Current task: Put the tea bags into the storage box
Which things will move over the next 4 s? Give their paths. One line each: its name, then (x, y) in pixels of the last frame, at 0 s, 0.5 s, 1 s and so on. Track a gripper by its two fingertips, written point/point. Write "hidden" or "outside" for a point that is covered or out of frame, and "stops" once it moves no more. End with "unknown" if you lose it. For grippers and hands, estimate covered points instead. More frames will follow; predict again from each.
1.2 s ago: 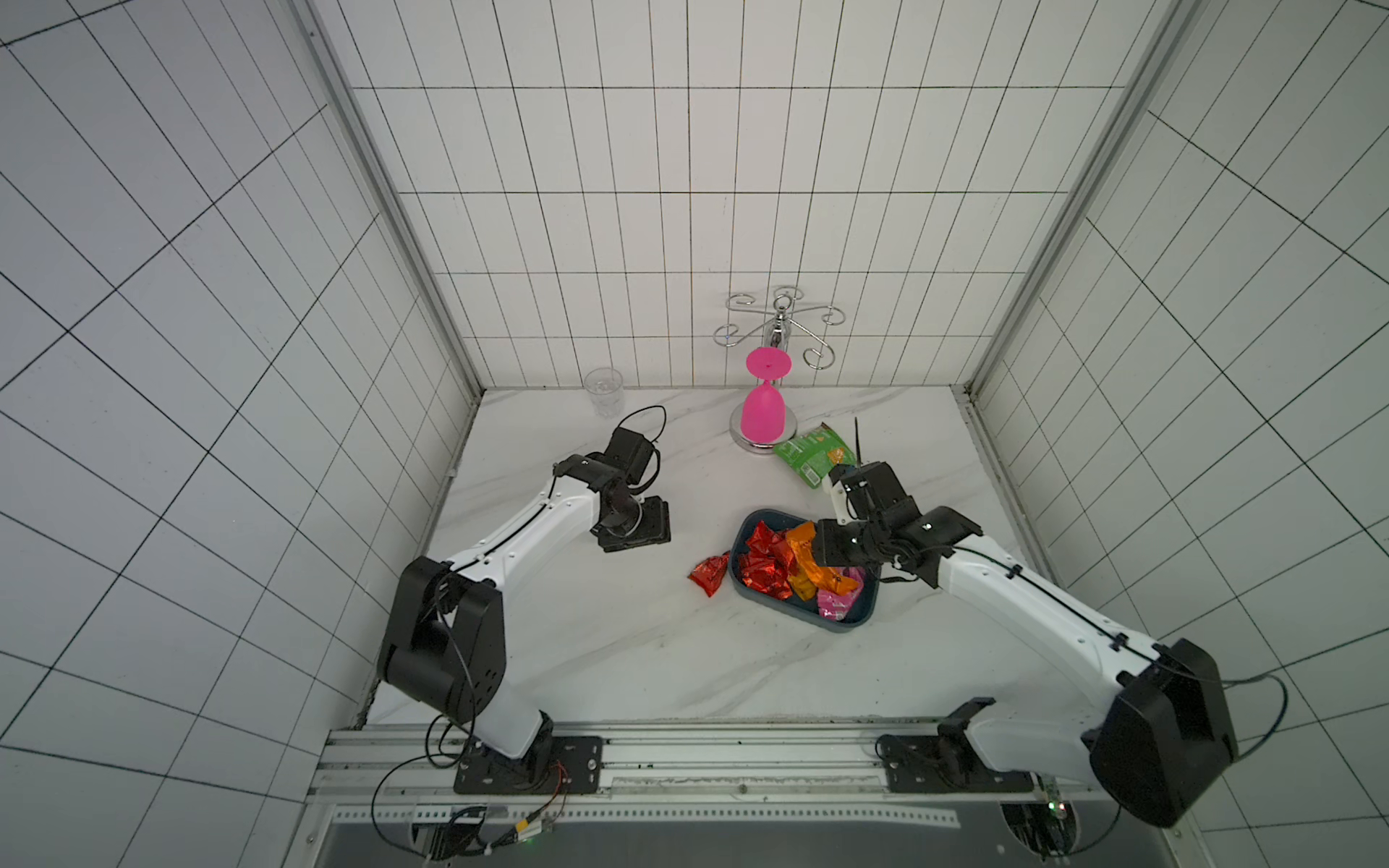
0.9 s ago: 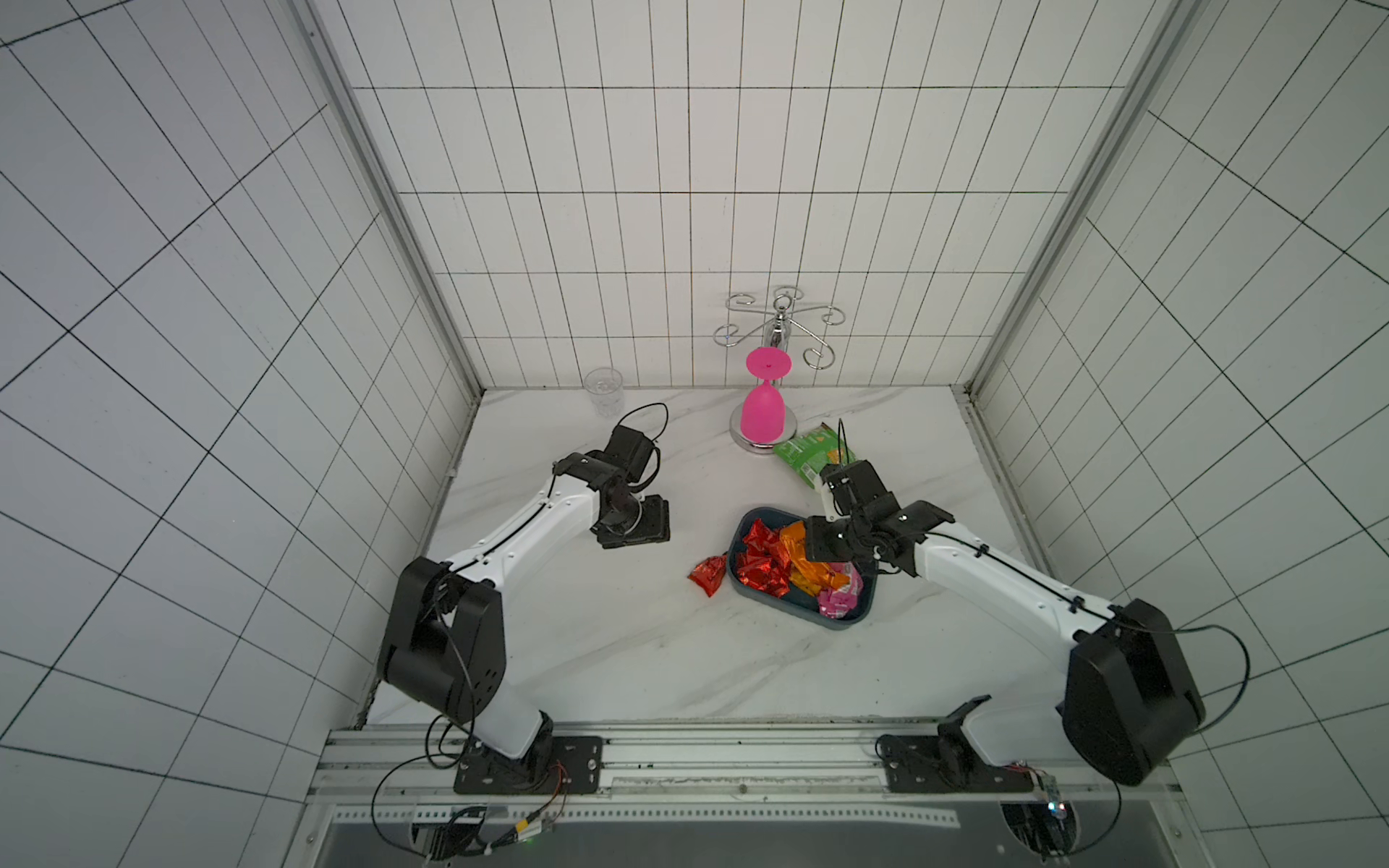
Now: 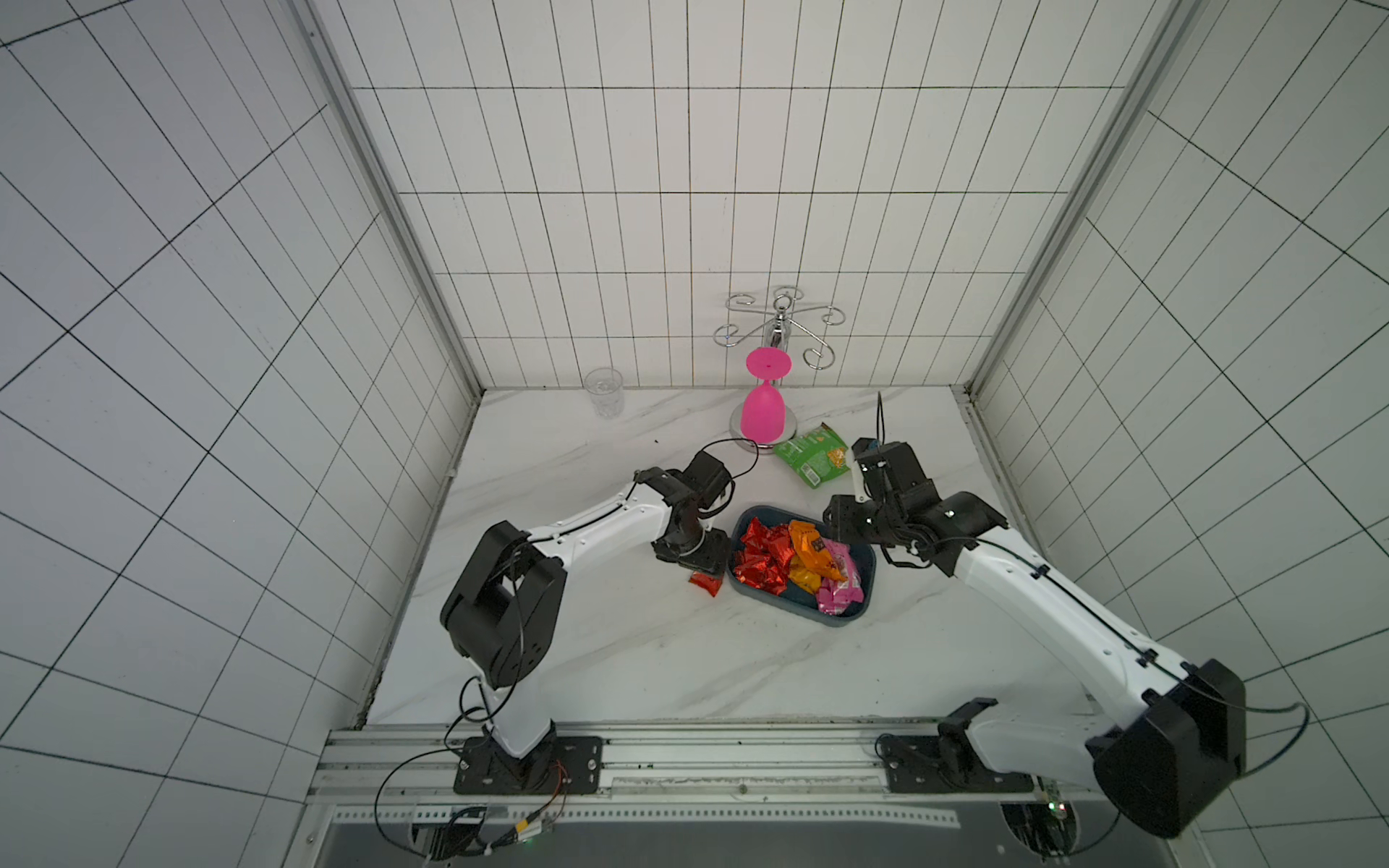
red tea bag: (708, 577) (709, 577) (708, 571) (736, 526) (763, 520) stops
robot's left gripper: (688, 560)/(722, 570) (699, 567)/(730, 577) (706, 565)/(714, 568) (726, 518)/(737, 520) (768, 525)/(780, 527) (759, 533)/(793, 539) (663, 471)/(716, 469) (519, 516)/(570, 502) (517, 515)/(565, 501)
robot's right gripper: (825, 516)/(850, 517) (842, 513)/(867, 515) (850, 512)/(876, 514) (858, 529)/(883, 533) (879, 533)/(906, 540) (895, 537)/(933, 549) (925, 512)/(963, 521) (916, 501)/(961, 511) (921, 491)/(974, 505)

